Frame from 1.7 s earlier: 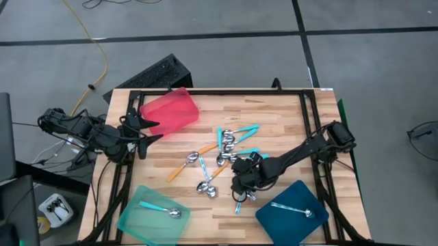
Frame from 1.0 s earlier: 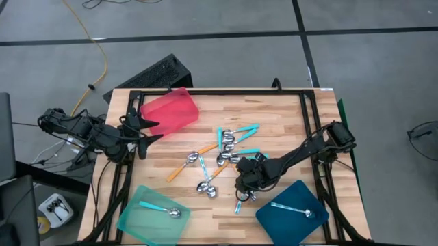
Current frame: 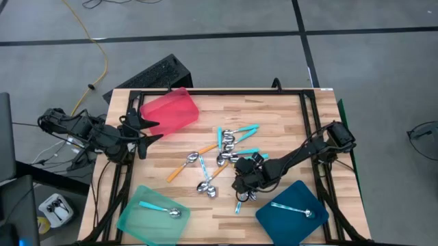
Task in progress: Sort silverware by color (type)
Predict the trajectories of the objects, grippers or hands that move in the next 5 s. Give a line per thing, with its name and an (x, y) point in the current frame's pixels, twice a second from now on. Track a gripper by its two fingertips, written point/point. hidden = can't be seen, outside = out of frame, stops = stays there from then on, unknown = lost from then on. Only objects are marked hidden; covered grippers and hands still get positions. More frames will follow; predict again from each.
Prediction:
blue patterned spoon: (242, 195) (242, 194) (242, 194) (243, 190) (244, 188) (243, 187) (240, 189) (239, 189) (239, 189) (240, 188) (241, 185)
robot's right gripper: (235, 173)/(240, 166) (235, 174)/(240, 167) (233, 176)/(238, 169) (234, 174)/(237, 170) (233, 171)/(235, 168) (230, 169)/(231, 168) (227, 170)/(228, 169) (229, 173)/(234, 166) (231, 174)/(237, 166) (234, 174)/(238, 169) (235, 172)/(236, 170)

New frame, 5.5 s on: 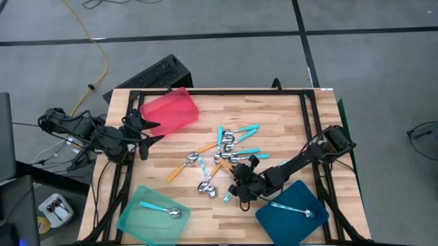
orange-handled spoon: (236, 174) (233, 167) (226, 158) (218, 152) (211, 149) (206, 136) (197, 109) (181, 98) (180, 93) (178, 97) (177, 103)
blue patterned spoon: (239, 186) (235, 180) (225, 176) (224, 179) (231, 189) (235, 196) stops
robot's right gripper: (229, 168)/(231, 166) (227, 161)/(229, 158) (219, 156)/(221, 154) (208, 149)/(210, 146) (201, 144)/(202, 141) (198, 137)/(199, 134) (191, 106)/(193, 103) (174, 96)/(175, 93) (176, 92)/(177, 90) (170, 96)/(171, 94) (170, 100)/(171, 98)

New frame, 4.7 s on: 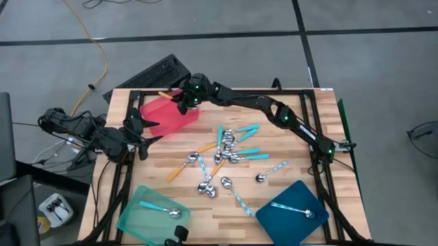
orange-handled spoon: (177, 100) (177, 105) (170, 111) (170, 110) (170, 110) (176, 108) (183, 106) (183, 109) (177, 108) (176, 109) (177, 112)
robot's right gripper: (171, 99)/(172, 97) (169, 104)/(170, 102) (163, 112)/(163, 109) (163, 119)/(162, 117) (163, 110)/(164, 108) (165, 107)/(165, 105) (180, 103)/(180, 101) (175, 108)/(176, 106) (170, 108)/(171, 105) stops

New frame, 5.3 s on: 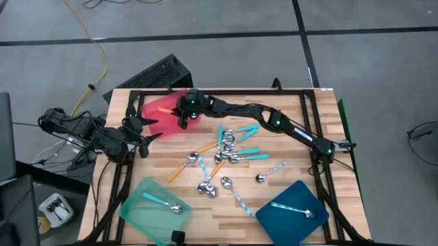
robot's right gripper: (170, 112)/(171, 110) (170, 109)/(171, 106) (169, 110)/(171, 105) (174, 101)/(175, 96) (222, 89)/(224, 82) (252, 115)/(253, 108) (252, 144)/(254, 139) (234, 166)/(236, 160) (246, 153)/(247, 147) (239, 150)/(241, 141) (241, 157)/(242, 148)

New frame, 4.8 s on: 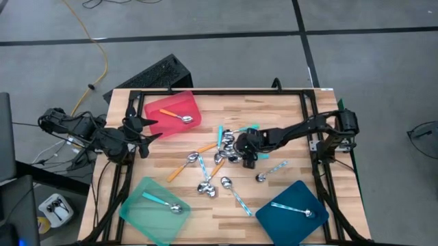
teal-handled spoon: (240, 152) (239, 151) (236, 150) (221, 148) (201, 157) (178, 178) (161, 199) (159, 199) stops
robot's right gripper: (240, 155)/(242, 146) (242, 155)/(243, 149) (240, 152)/(241, 150) (220, 149)/(221, 146) (197, 159)/(198, 156) (173, 180)/(172, 176) (159, 201)/(157, 198) (157, 201)/(156, 198) (158, 198)/(157, 195) (157, 196)/(156, 193) (157, 195)/(155, 191)

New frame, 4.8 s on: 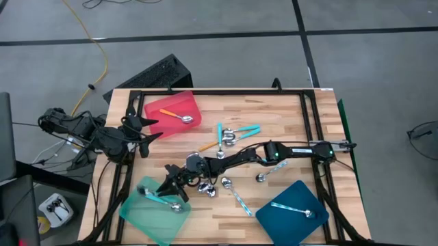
teal-handled spoon: (155, 195) (156, 202) (156, 208) stops
robot's left gripper: (158, 122)/(163, 132) (158, 122)/(163, 132) (159, 122)/(163, 132) (159, 122)/(163, 132) (164, 127)/(168, 137) (174, 133)/(179, 143) (181, 142)/(184, 153) (183, 142)/(187, 151) (186, 146)/(190, 155) (186, 151)/(191, 159) (184, 154)/(189, 163)
robot's right gripper: (157, 195)/(156, 192) (157, 194)/(155, 190) (159, 185)/(157, 181) (181, 171)/(179, 167) (208, 147)/(207, 142) (234, 139)/(234, 133) (253, 133)/(253, 128) (262, 134)/(263, 129) (260, 142)/(262, 137) stops

